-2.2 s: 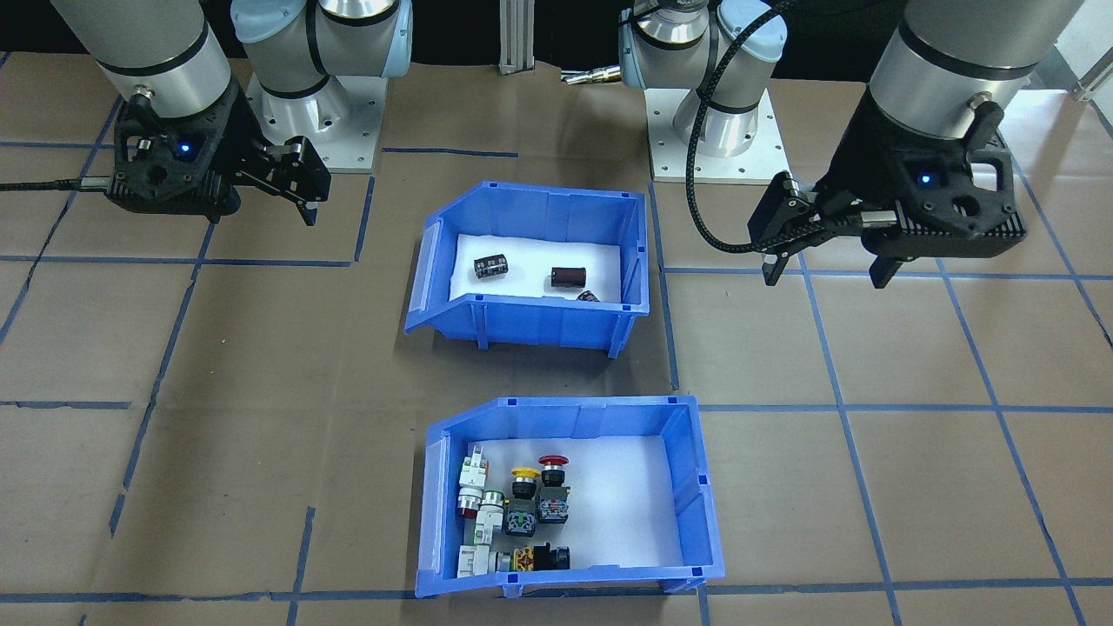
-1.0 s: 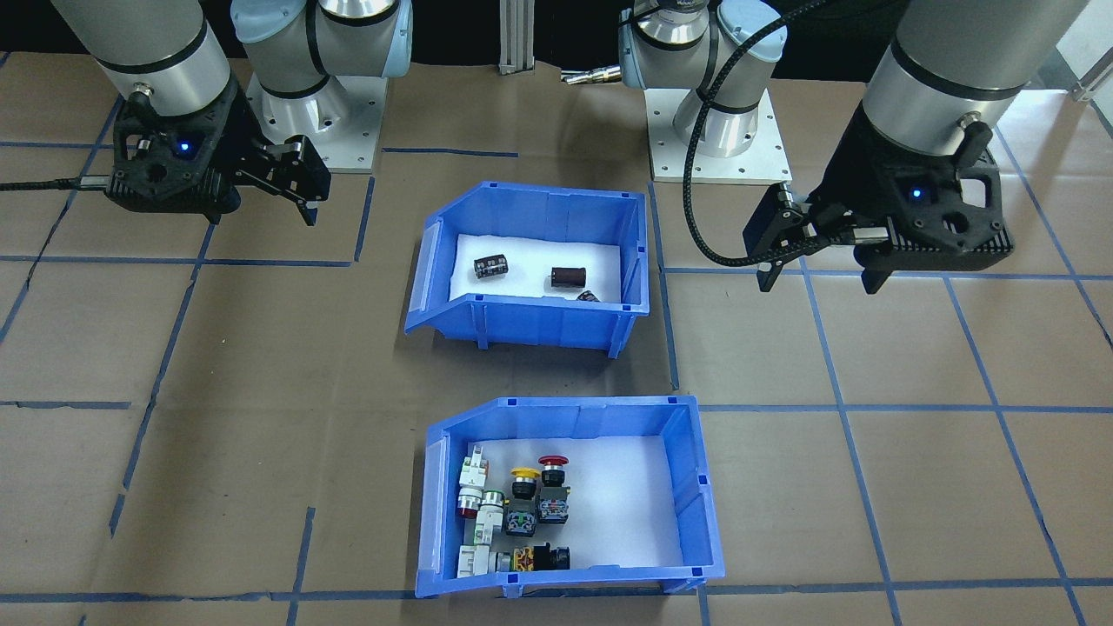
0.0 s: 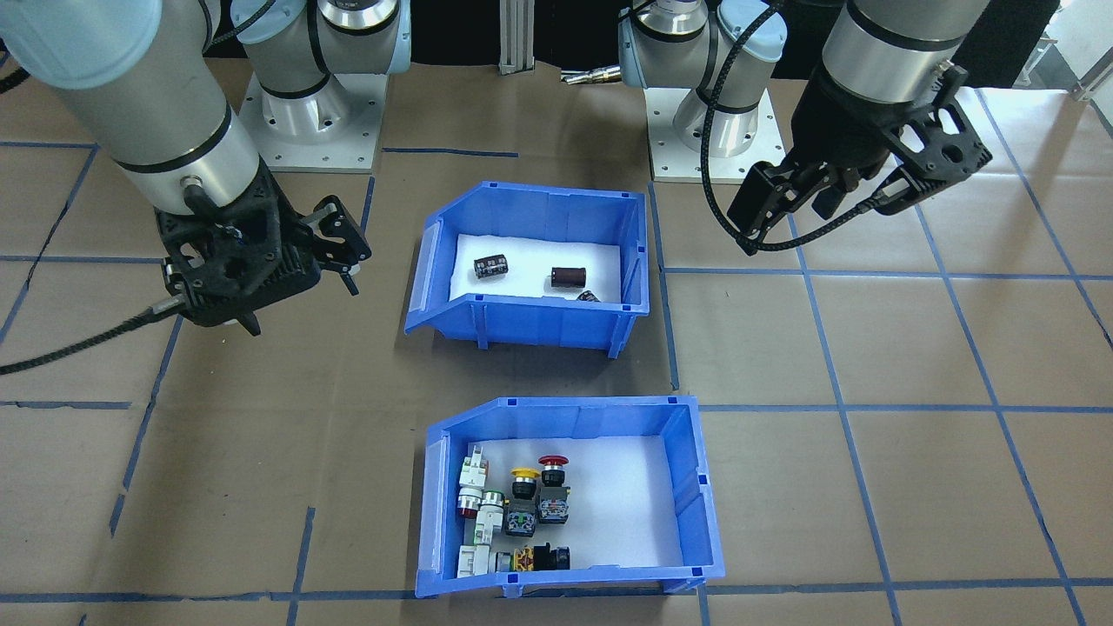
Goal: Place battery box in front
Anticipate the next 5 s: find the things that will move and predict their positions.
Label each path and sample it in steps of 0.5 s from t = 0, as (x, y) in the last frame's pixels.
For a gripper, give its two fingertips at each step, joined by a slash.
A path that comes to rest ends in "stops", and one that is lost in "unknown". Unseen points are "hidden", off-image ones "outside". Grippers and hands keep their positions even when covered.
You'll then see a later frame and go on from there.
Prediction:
blue bin with black batteries: (530, 268) (530, 268) (530, 268) (530, 268) (530, 268) (530, 268) (530, 268) (530, 269) (530, 270) (529, 272) (554, 288)
blue bin with push buttons: (569, 496) (569, 496) (569, 496) (569, 496) (569, 496) (569, 496) (566, 496) (509, 488) (377, 471) (244, 453) (196, 410)
left gripper: (256, 334)/(355, 292) (371, 366)/(440, 320) (486, 397)/(524, 348) (575, 423)/(589, 373) (585, 431)/(594, 392) (595, 439)/(599, 410) (599, 439)/(601, 421) (540, 426)/(542, 414) (397, 404)/(401, 392) (255, 383)/(259, 371) (204, 339)/(209, 327)
right gripper: (749, 254)/(842, 221) (699, 225)/(768, 191) (648, 197)/(695, 161) (607, 179)/(634, 144) (594, 194)/(612, 161) (582, 208)/(590, 179) (576, 215)/(579, 195) (573, 215)/(575, 204) (563, 217)/(565, 207) (553, 220)/(555, 210) (573, 234)/(574, 224)

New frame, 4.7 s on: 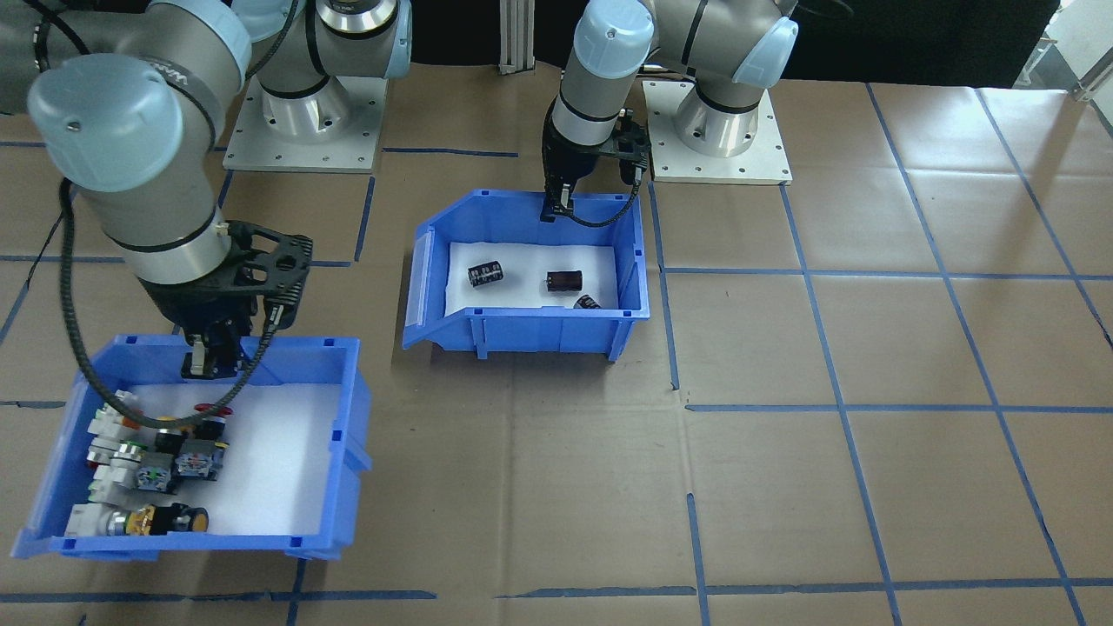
blue bin with black batteries: (529, 273) (566, 296) (603, 318) (596, 362) (549, 426) (502, 486) (463, 500) (450, 504) stops
blue bin with push buttons: (200, 447) (194, 391) (187, 336) (216, 299) (275, 280) (335, 262) (407, 259) (440, 260) (456, 264) stops
left gripper: (207, 376)/(212, 363) (203, 320)/(207, 309) (199, 264)/(202, 254) (229, 230)/(232, 220) (291, 216)/(294, 205) (354, 202)/(356, 191) (427, 199)/(429, 190) (462, 205)/(465, 191) (480, 214)/(484, 192) (469, 218)/(485, 188) (429, 217)/(468, 178)
right gripper: (550, 221)/(551, 210) (584, 241)/(586, 230) (619, 260)/(620, 250) (615, 302)/(617, 292) (579, 364)/(580, 353) (541, 424)/(543, 412) (493, 443)/(495, 430) (503, 454)/(514, 430) (540, 461)/(563, 422) (588, 424)/(631, 383) (648, 342)/(720, 312)

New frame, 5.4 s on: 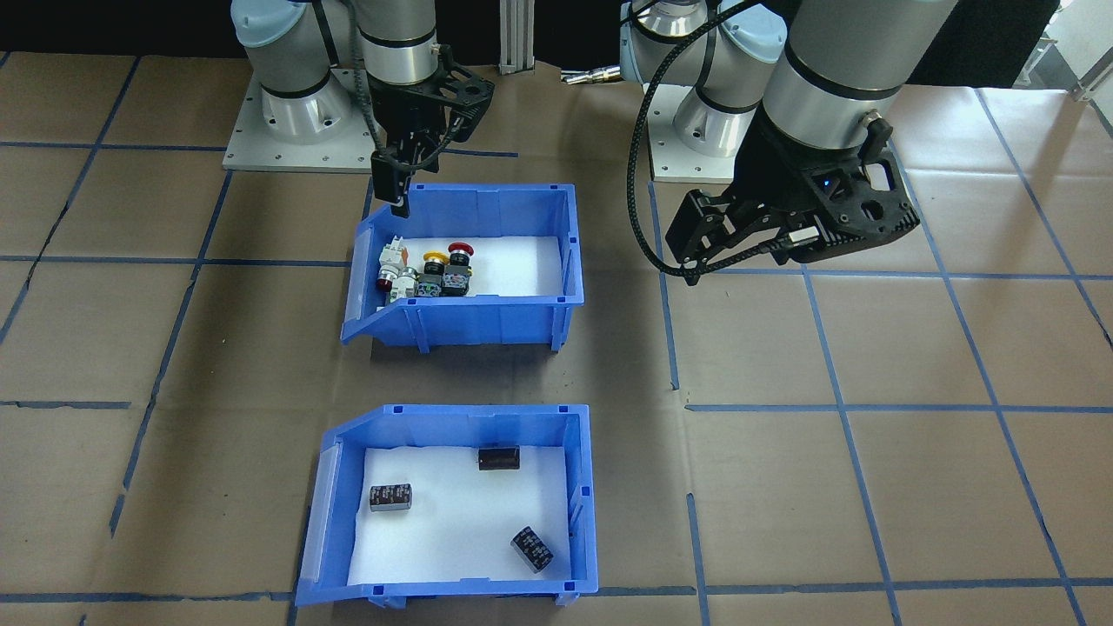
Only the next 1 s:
left gripper: (400, 216)/(456, 170) (325, 225)/(398, 199) (251, 235)/(340, 227)
right gripper: (690, 283)/(783, 263) (697, 259)/(793, 251) (704, 234)/(804, 240)

